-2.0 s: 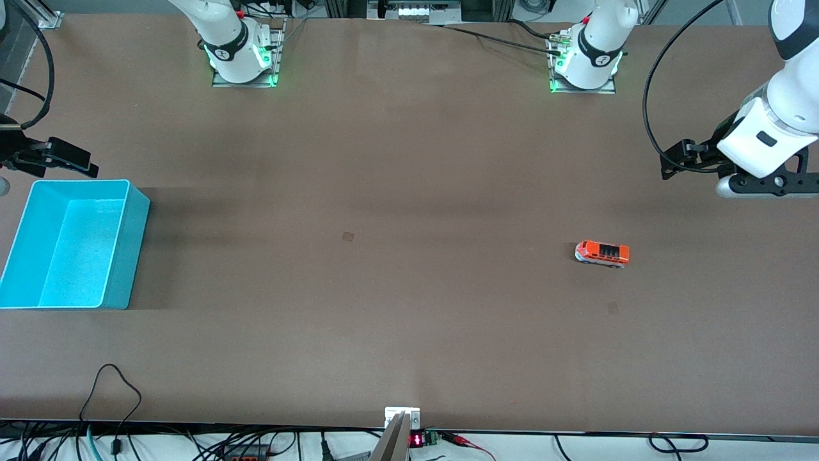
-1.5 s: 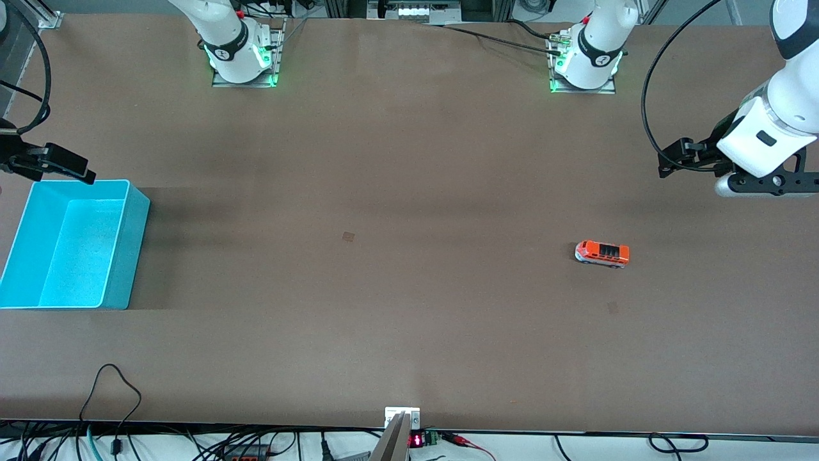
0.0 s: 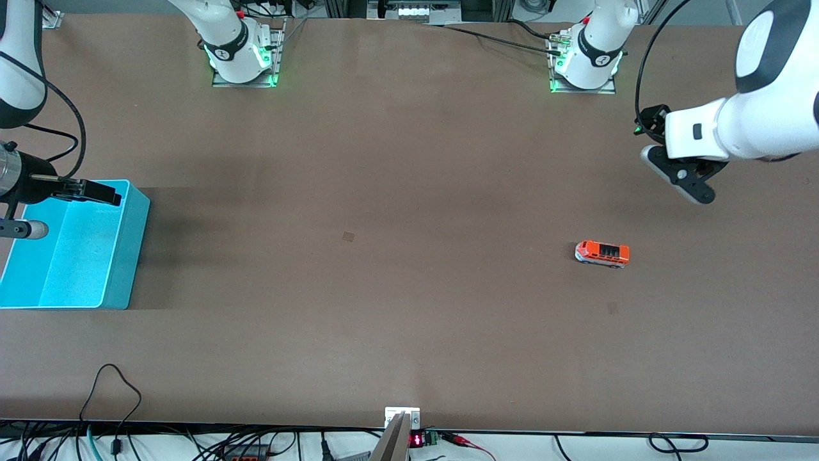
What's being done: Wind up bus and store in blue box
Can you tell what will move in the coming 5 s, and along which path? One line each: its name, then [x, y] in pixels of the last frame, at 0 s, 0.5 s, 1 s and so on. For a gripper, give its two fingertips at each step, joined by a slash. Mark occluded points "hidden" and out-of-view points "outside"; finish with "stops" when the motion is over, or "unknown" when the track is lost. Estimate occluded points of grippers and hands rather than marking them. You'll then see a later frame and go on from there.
orange toy bus: [603, 254] [603, 254] [603, 254] [603, 254] [603, 254] [603, 254] [615, 254] [659, 253] [667, 251] [646, 251] [556, 249]
robot's left gripper: [640, 132]/[674, 161] [631, 177]/[646, 215] [615, 217]/[619, 252] [613, 232]/[616, 265] [606, 241]/[608, 265] [605, 244]/[608, 262] [608, 245]/[612, 262] [662, 243]/[666, 260] [682, 241]/[688, 260] [690, 230]/[699, 263] [694, 199]/[708, 235]

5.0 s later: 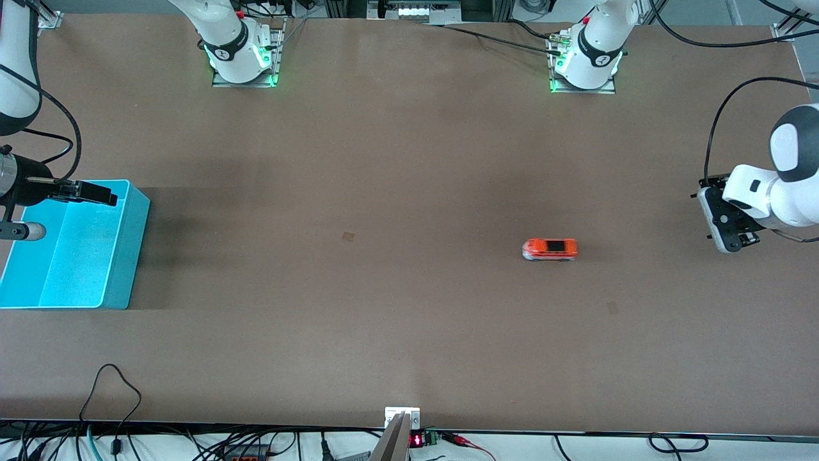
orange toy bus: [550, 248] [408, 247] [241, 246] [165, 245] stops
robot's left gripper: [695, 197]/[709, 234] [685, 175]/[716, 206] [702, 170]/[747, 191] [700, 179]/[749, 185] [701, 172]/[751, 177] [698, 169]/[748, 175] [688, 167]/[739, 174] [687, 167]/[738, 174] [688, 167]/[738, 174] [676, 165]/[726, 174] [677, 164]/[728, 172]
robot's right gripper: [69, 199]/[111, 202] [69, 199]/[111, 202] [69, 199]/[111, 202] [69, 199]/[111, 202] [72, 201]/[115, 199] [104, 217]/[141, 206] [132, 245]/[158, 217] [151, 257]/[163, 224] [156, 264]/[162, 231] [162, 266]/[169, 234] [168, 261]/[173, 243]

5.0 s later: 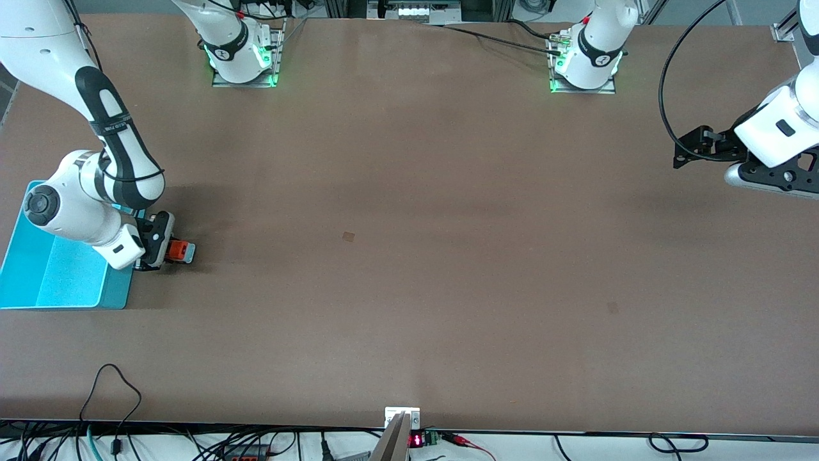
orange toy bus: [169, 250] [168, 262] [133, 261] [99, 253] [75, 242] [68, 236] [71, 231] [74, 226] [79, 228] stops
robot's right gripper: [168, 261]/[173, 243] [165, 275]/[181, 259] [126, 267]/[146, 256] [88, 262]/[111, 254] [59, 249]/[83, 243] [59, 243]/[81, 239] [63, 237]/[84, 235] [67, 233]/[87, 232] [71, 234]/[93, 233] [61, 234]/[95, 232] [35, 236]/[74, 234]

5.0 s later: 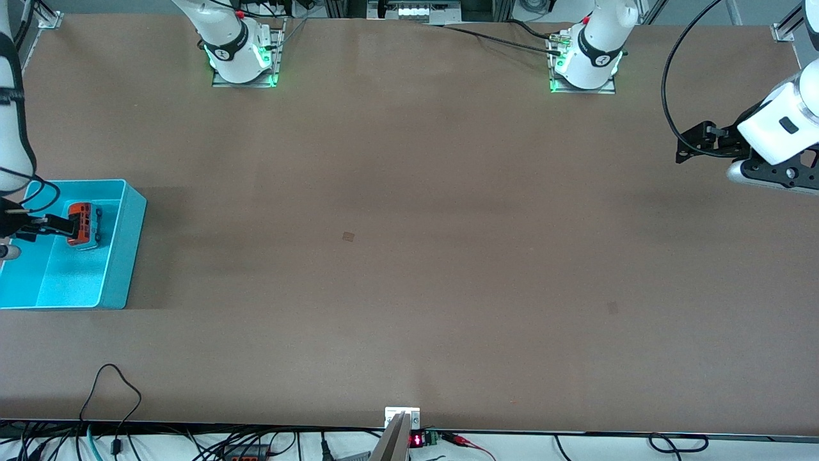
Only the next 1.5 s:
robot's right gripper: [36, 238]/[75, 235] [46, 202]/[92, 198] [42, 176]/[94, 168] [44, 180]/[94, 175]

